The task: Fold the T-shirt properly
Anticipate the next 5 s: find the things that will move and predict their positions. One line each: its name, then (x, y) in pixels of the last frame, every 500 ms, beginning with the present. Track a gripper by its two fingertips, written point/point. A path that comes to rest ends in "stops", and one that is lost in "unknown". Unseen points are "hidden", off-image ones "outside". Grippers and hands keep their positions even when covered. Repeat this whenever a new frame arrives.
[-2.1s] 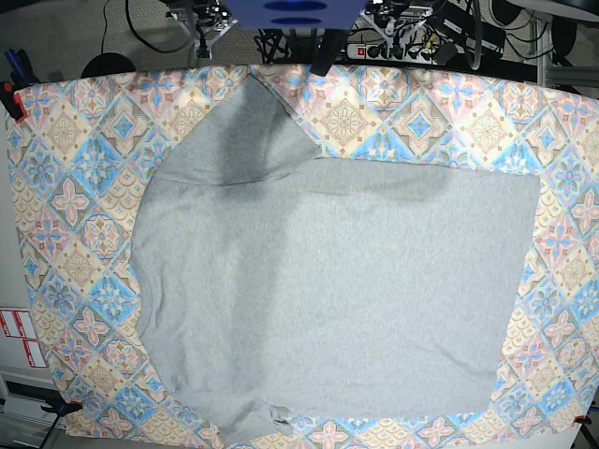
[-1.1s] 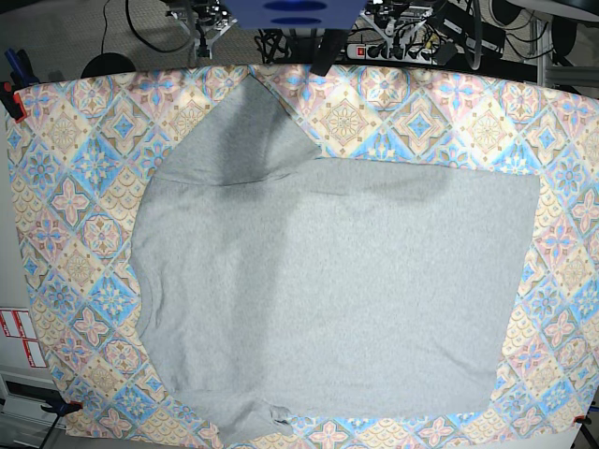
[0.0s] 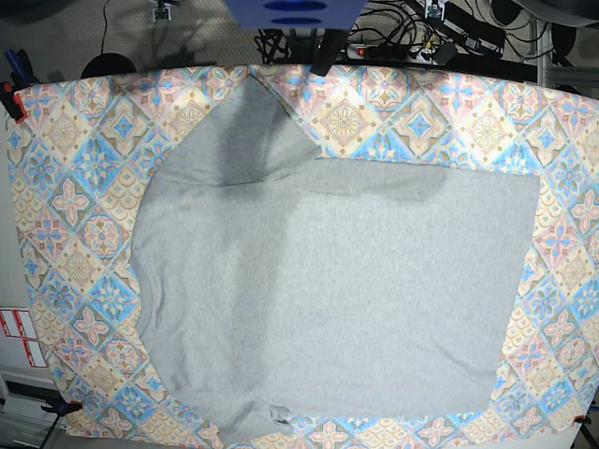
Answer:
robot's left gripper: outside outside (455, 49)/(454, 49) (497, 108)/(496, 108) (544, 160)/(534, 173) (532, 170)/(526, 183) (520, 180)/(516, 194) (509, 186)/(505, 200) (508, 170)/(504, 184) (508, 189)/(504, 203) (499, 191)/(499, 192)
robot's right gripper: outside outside (105, 56)/(105, 56) (122, 114)/(122, 114) (128, 135)/(127, 135) (127, 135)/(127, 135) (128, 134)/(127, 134) (136, 131)/(136, 131) (136, 132)/(136, 132) (136, 126)/(136, 126) (144, 128)/(134, 128)

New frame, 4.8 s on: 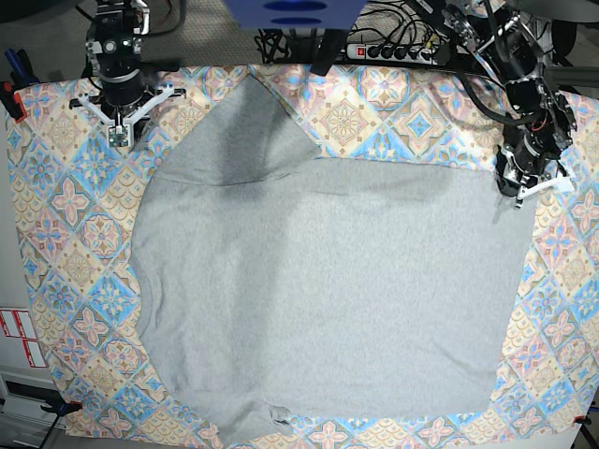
grey T-shirt: (320, 274) (320, 274) (320, 274) (320, 274) (314, 266) (308, 258) (302, 244) (299, 233) (299, 262) (296, 275) (295, 281)
robot's left gripper: (501, 194)/(501, 194) (498, 185)/(498, 185) (499, 184)/(498, 185) (499, 184)/(498, 184) (498, 184)/(498, 184) (496, 182)/(496, 182) (497, 146)/(497, 147) (488, 132)/(488, 133) (498, 192)/(498, 192) (487, 240)/(487, 240) (487, 255)/(487, 256)
robot's right gripper: (137, 128)/(134, 128) (155, 133)/(140, 132) (182, 155)/(169, 149) (188, 141)/(175, 135) (212, 148)/(199, 143) (203, 145)/(203, 144) (156, 114)/(156, 114) (142, 95)/(142, 95) (157, 183)/(157, 183) (166, 224)/(166, 224) (168, 254)/(168, 254)

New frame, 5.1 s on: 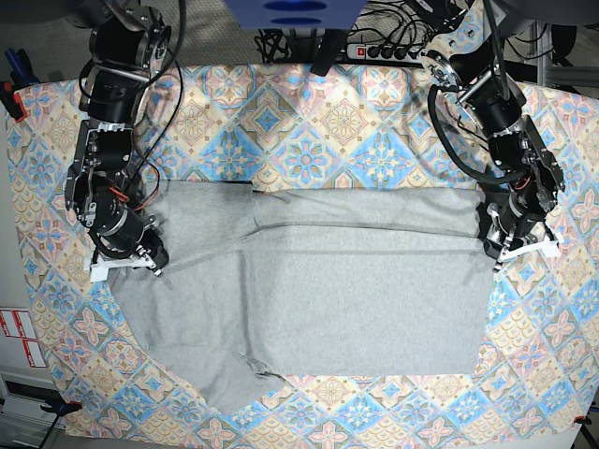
grey T-shirt: (295, 282) (295, 282) (295, 282) (295, 282) (295, 282) (295, 282) (295, 282) (295, 282) (295, 282) (298, 253) (296, 210)
robot's left gripper: (488, 256)/(488, 257) (478, 256)/(477, 256) (487, 223)/(481, 236) (493, 192)/(488, 209) (491, 180)/(489, 197) (479, 209)/(478, 227) (471, 218)/(471, 219) (471, 217)/(471, 218) (471, 217)/(471, 218) (477, 184)/(477, 184) (482, 136)/(481, 137)
robot's right gripper: (170, 255)/(170, 255) (174, 262)/(166, 252) (160, 255)/(151, 244) (145, 213)/(137, 203) (146, 213)/(138, 203) (146, 214)/(138, 204) (133, 198)/(126, 186) (135, 188)/(131, 175) (141, 201)/(139, 194) (130, 164)/(130, 163) (122, 118)/(122, 117)

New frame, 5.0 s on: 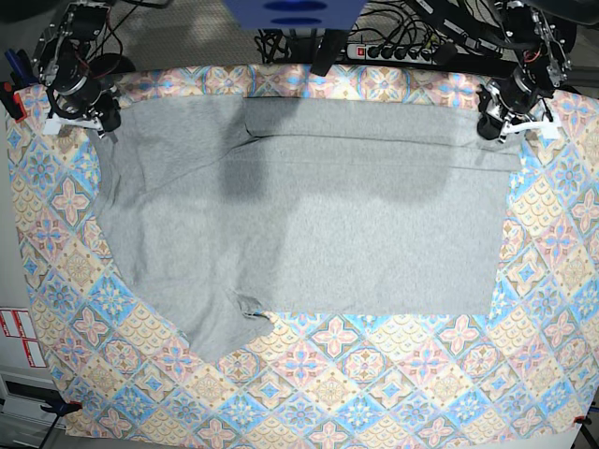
robot's left gripper: (481, 136)/(481, 137) (480, 125)/(475, 137) (509, 106)/(504, 130) (527, 153)/(524, 178) (537, 226)/(524, 250) (513, 280)/(493, 301) (493, 269)/(471, 288) (479, 262)/(457, 280) (491, 262)/(468, 280) (486, 252)/(464, 271) (451, 259)/(441, 268)
robot's right gripper: (122, 118)/(122, 117) (112, 121)/(108, 108) (95, 111)/(93, 98) (74, 112)/(73, 98) (79, 178)/(76, 164) (125, 228)/(117, 217) stops

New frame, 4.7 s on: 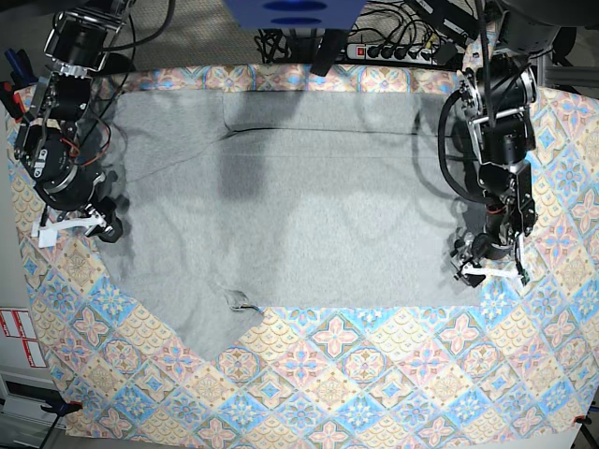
grey T-shirt: (285, 202) (285, 202) (285, 202) (285, 202) (285, 202) (285, 202) (285, 202) (285, 201) (284, 197) (283, 185) (282, 171)
robot's left gripper: (469, 255)/(447, 274) (446, 261)/(445, 262) (452, 253)/(451, 254) (453, 250)/(451, 251) (453, 249)/(451, 250) (455, 253)/(454, 254) (455, 249)/(454, 250) (456, 249)/(454, 250) (468, 251)/(467, 252) (474, 233)/(473, 233) (475, 220)/(473, 220)
robot's right gripper: (126, 229)/(117, 218) (125, 230)/(117, 219) (119, 257)/(110, 247) (129, 278)/(108, 273) (128, 260)/(107, 263) (120, 255)/(100, 256) (128, 251)/(109, 250) (126, 254)/(125, 254) (119, 248)/(118, 248) (102, 245)/(101, 245) (89, 232)/(88, 232)

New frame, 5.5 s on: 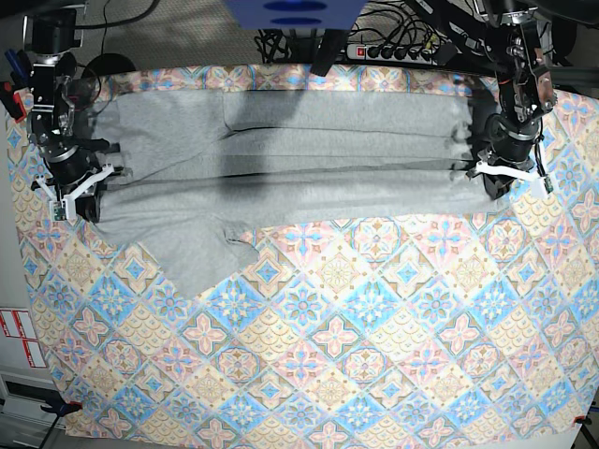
robot's left gripper: (488, 194)/(487, 194) (483, 174)/(482, 175) (477, 157)/(476, 157) (481, 159)/(480, 159) (483, 140)/(482, 141) (489, 142)/(481, 146) (489, 143)/(481, 148) (489, 144)/(481, 148) (490, 143)/(480, 148) (494, 142)/(475, 152) (508, 159)/(489, 170)
robot's right gripper: (96, 210)/(95, 210) (92, 203)/(90, 203) (92, 206)/(91, 206) (93, 203)/(92, 203) (95, 194)/(93, 194) (84, 201)/(72, 201) (82, 219)/(69, 218) (159, 248)/(144, 251) (174, 249)/(155, 255) (179, 236)/(161, 243) (185, 238)/(185, 238)

